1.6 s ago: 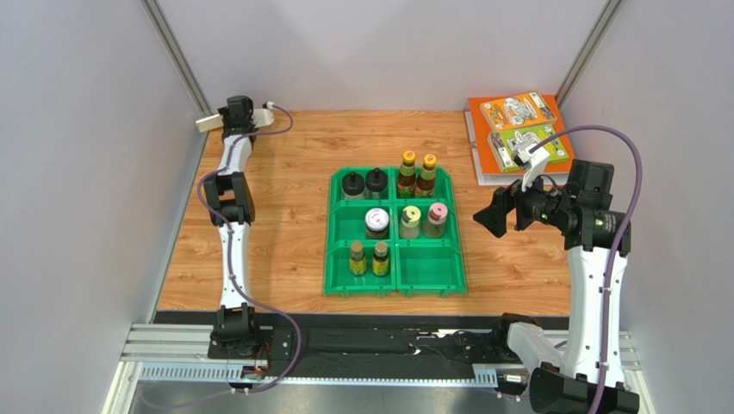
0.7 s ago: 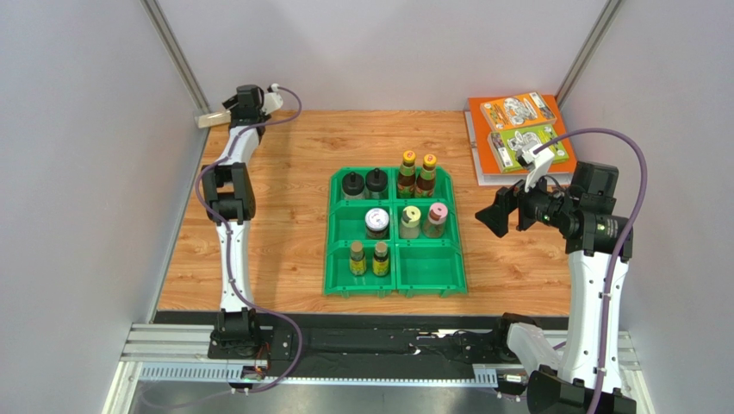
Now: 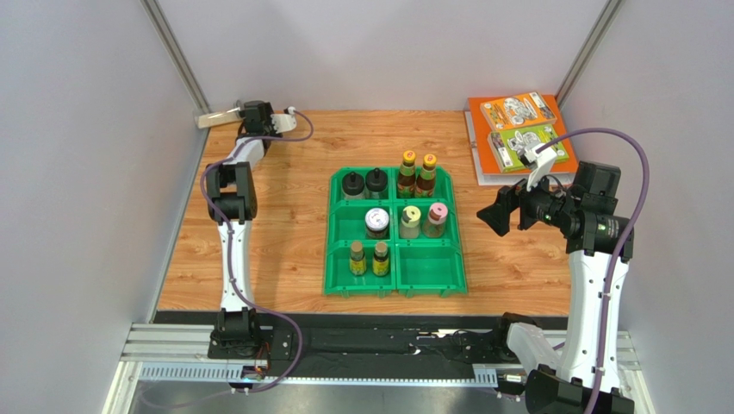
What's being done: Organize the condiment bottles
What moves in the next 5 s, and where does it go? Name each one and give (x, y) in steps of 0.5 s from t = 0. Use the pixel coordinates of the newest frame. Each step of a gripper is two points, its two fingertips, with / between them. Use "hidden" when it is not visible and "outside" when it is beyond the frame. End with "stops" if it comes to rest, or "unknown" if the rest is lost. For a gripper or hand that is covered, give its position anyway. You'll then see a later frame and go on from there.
clear jar with silver lid: (219, 118) (219, 118) (219, 120) (217, 126) (216, 132) (219, 133) (221, 134) hidden hidden hidden hidden
robot's left gripper: (249, 113)/(257, 132) (256, 121)/(256, 121) (245, 122)/(245, 122) (230, 149)/(230, 149) (227, 146)/(229, 148) (205, 95)/(235, 102) (207, 128)/(236, 125) (210, 134)/(237, 131) (205, 135)/(233, 139) (203, 133)/(229, 141) (181, 148)/(208, 153)

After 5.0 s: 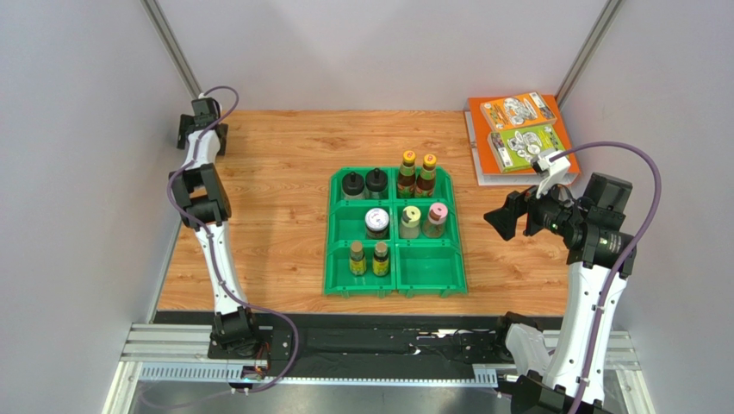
clear jar with silver lid: hidden hidden hidden hidden hidden hidden hidden hidden (255, 178) (246, 190) (245, 192)
robot's left gripper: (182, 149)/(209, 153) (187, 146)/(215, 150) (179, 130)/(207, 135) (184, 134)/(210, 144) (191, 135)/(208, 144) (193, 137)/(210, 145) (210, 141)/(227, 150) (238, 157)/(255, 167) (239, 174)/(256, 186) (239, 169)/(239, 169) (222, 184)/(234, 191)

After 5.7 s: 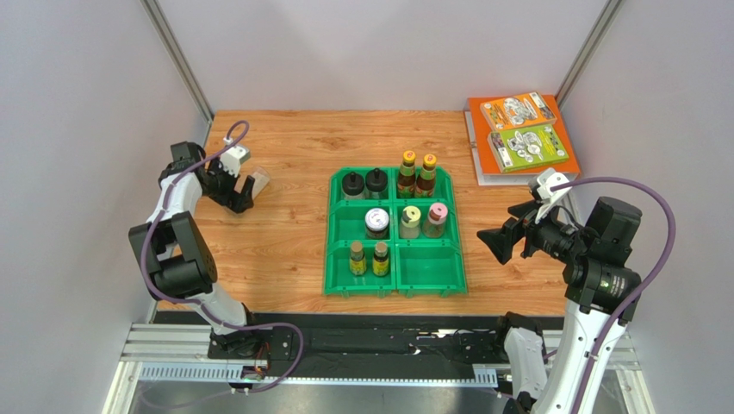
clear jar with silver lid: (245, 192) (245, 192) (245, 192) (245, 193) (240, 186) (244, 183) (295, 153) (343, 173) (389, 205) (427, 238) (424, 247)
robot's left gripper: (231, 191)/(253, 205) (231, 198)/(252, 211) (232, 200)/(248, 210) (228, 202)/(244, 213) (214, 182)/(230, 196) (229, 174)/(241, 195) (258, 146)/(259, 173) (333, 152)/(319, 173) (409, 196)/(387, 202) (434, 226)/(408, 228) (436, 239)/(410, 238)
robot's right gripper: (479, 231)/(507, 209) (479, 231)/(507, 209) (479, 231)/(507, 209) (478, 231)/(506, 209) (477, 233)/(504, 209) (476, 233)/(501, 209) (478, 225)/(505, 201) (495, 206)/(526, 199) (511, 202)/(544, 201) (514, 211)/(546, 208) (507, 222)/(537, 210)

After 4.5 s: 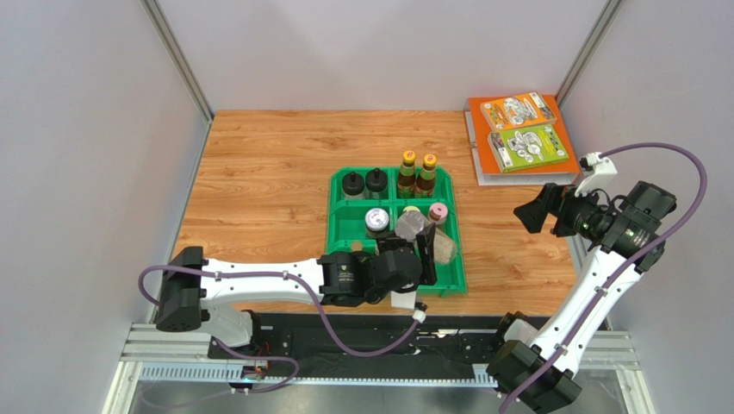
clear jar with silver lid: (427, 237) (424, 246) (422, 255) (423, 260) (431, 262) stops
robot's left gripper: (433, 226)/(408, 227) (436, 238)/(410, 238) (435, 245)/(409, 244) (437, 256)/(412, 254) (451, 253)/(417, 251) (453, 246)/(418, 244) (465, 215)/(425, 218) (317, 69)/(324, 114) (242, 114)/(274, 136) (253, 175)/(282, 183) (252, 162)/(282, 172)
robot's right gripper: (516, 210)/(548, 207) (507, 221)/(537, 210) (505, 224)/(535, 210) (502, 226)/(532, 212) (502, 227)/(532, 212) (502, 227)/(531, 212) (502, 227)/(531, 212) (506, 222)/(536, 207) (513, 203)/(544, 193) (499, 182)/(530, 175) (504, 172)/(538, 167)

